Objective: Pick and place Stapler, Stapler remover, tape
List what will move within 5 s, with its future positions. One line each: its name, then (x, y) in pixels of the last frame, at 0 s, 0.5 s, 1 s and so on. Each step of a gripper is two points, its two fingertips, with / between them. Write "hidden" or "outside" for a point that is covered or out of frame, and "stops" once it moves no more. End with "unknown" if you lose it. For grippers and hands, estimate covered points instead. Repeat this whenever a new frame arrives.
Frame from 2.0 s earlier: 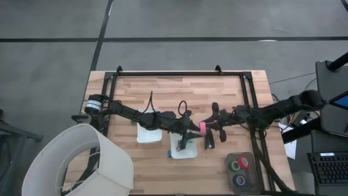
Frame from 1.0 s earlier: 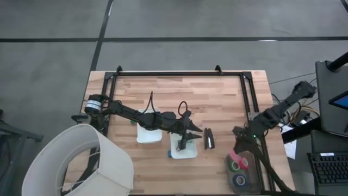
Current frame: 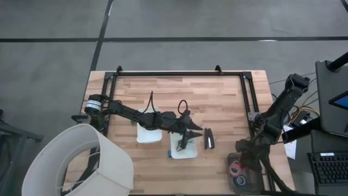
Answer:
robot's left gripper: (203, 129)/(203, 134) (201, 128)/(201, 133) (198, 122)/(200, 126) (200, 124)/(200, 129) (202, 126)/(201, 132) (210, 138)/(208, 143) (210, 141)/(208, 146) (209, 141)/(207, 145) (210, 146)/(210, 146) (189, 137)/(189, 138) (179, 134)/(178, 136)
robot's right gripper: (241, 168)/(240, 164) (227, 153)/(226, 149) (222, 137)/(222, 137) (228, 137)/(228, 137) (236, 136)/(236, 135) (232, 133)/(232, 133) (231, 134)/(231, 133) (230, 135)/(230, 135) (231, 139)/(231, 139) (223, 142)/(223, 142) (212, 146)/(210, 140)

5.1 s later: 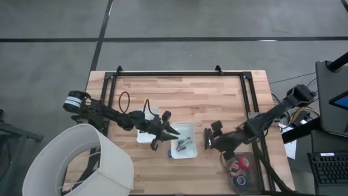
pink tape roll: (235, 169) (233, 167) (232, 165) (231, 163) (230, 161) stops
black stapler: (209, 139) hidden hidden hidden (209, 137) (207, 133) (205, 126) (204, 124) (203, 124) (202, 123) (200, 120)
gray transparent bin: (243, 174) (241, 170) (240, 167) (239, 166) stops
robot's left gripper: (179, 133)/(178, 137) (178, 131)/(175, 138) (178, 131)/(175, 138) (178, 131)/(175, 138) (178, 131)/(175, 138) (179, 131)/(175, 139) (179, 130)/(176, 139) (179, 131)/(176, 139) (179, 131)/(176, 139) (179, 131)/(176, 139) (181, 126)/(180, 134)
robot's right gripper: (211, 146)/(209, 140) (209, 149)/(206, 145) (208, 148)/(205, 144) (208, 145)/(205, 142) (206, 142)/(206, 142) (203, 141)/(203, 141) (200, 132)/(200, 131) (201, 133)/(200, 126) (201, 131)/(201, 127) (203, 126)/(203, 125) (197, 123)/(197, 122)

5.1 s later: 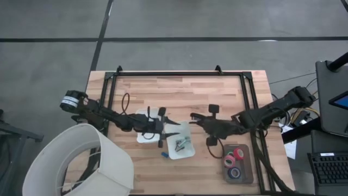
black stapler: (200, 120) (194, 123) (191, 124) (190, 125) (190, 125) (182, 119) (163, 107) (157, 117) (153, 117) (150, 110) (148, 107)
white lampshade: (78, 165) (78, 165) (78, 165) (78, 165) (78, 165) (78, 165) (79, 165) (84, 165) (90, 164) stops
robot's left gripper: (181, 124)/(180, 133) (182, 126)/(182, 134) (182, 124)/(182, 133) (182, 125)/(182, 130) (182, 128)/(182, 129) (180, 121)/(180, 122) (161, 109)/(162, 110) (153, 125)/(154, 127) (151, 124)/(151, 126) (147, 115)/(147, 116) (143, 108)/(144, 109)
robot's right gripper: (198, 123)/(198, 122) (191, 128)/(191, 127) (188, 128)/(188, 128) (187, 129)/(187, 128) (187, 129)/(187, 126) (187, 131)/(188, 120) (192, 128)/(194, 115) (195, 127)/(197, 117) stops

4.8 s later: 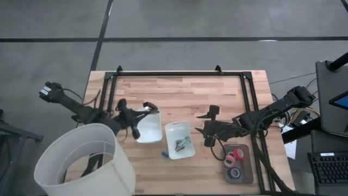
black stapler: (151, 107) (145, 107) (141, 110) (142, 117) hidden (150, 122) (150, 122) (150, 122) hidden (148, 122) (148, 122)
white lampshade: (85, 164) (94, 164) (97, 165) stops
robot's left gripper: (145, 111)/(146, 112) (140, 106)/(141, 107) (139, 110)/(140, 111) (143, 117)/(144, 118) (146, 119)/(148, 121) (156, 112)/(158, 118) (164, 112)/(164, 114) (163, 126)/(163, 126) (162, 145)/(162, 145) (163, 156)/(163, 156) (165, 157)/(165, 159)
robot's right gripper: (195, 127)/(197, 117) (196, 127)/(197, 118) (195, 128)/(197, 118) (195, 127)/(197, 118) (195, 127)/(197, 118) (197, 123)/(198, 117) (209, 115)/(209, 115) (221, 113)/(221, 112) stops

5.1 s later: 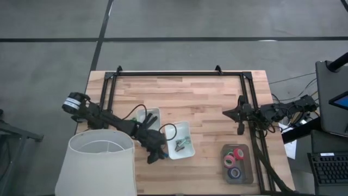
robot's left gripper: (166, 156)/(165, 159) (168, 153)/(167, 159) (168, 155)/(167, 161) (167, 153)/(166, 160) (167, 153)/(166, 159) (167, 153)/(166, 160) (169, 153)/(168, 159) (168, 156)/(168, 158) (168, 158)/(168, 158) (166, 154)/(166, 154) (157, 133)/(157, 133)

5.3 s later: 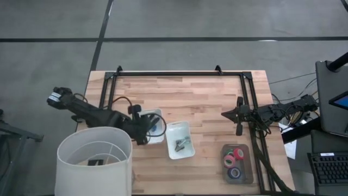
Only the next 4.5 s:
robot's left gripper: (150, 123)/(150, 123) (146, 118)/(146, 118) (136, 111)/(136, 111) (133, 116)/(137, 120) (133, 118)/(138, 122) (134, 117)/(138, 120) (136, 117)/(137, 118) (136, 110)/(137, 111) (152, 121)/(153, 123) (155, 122)/(156, 127)

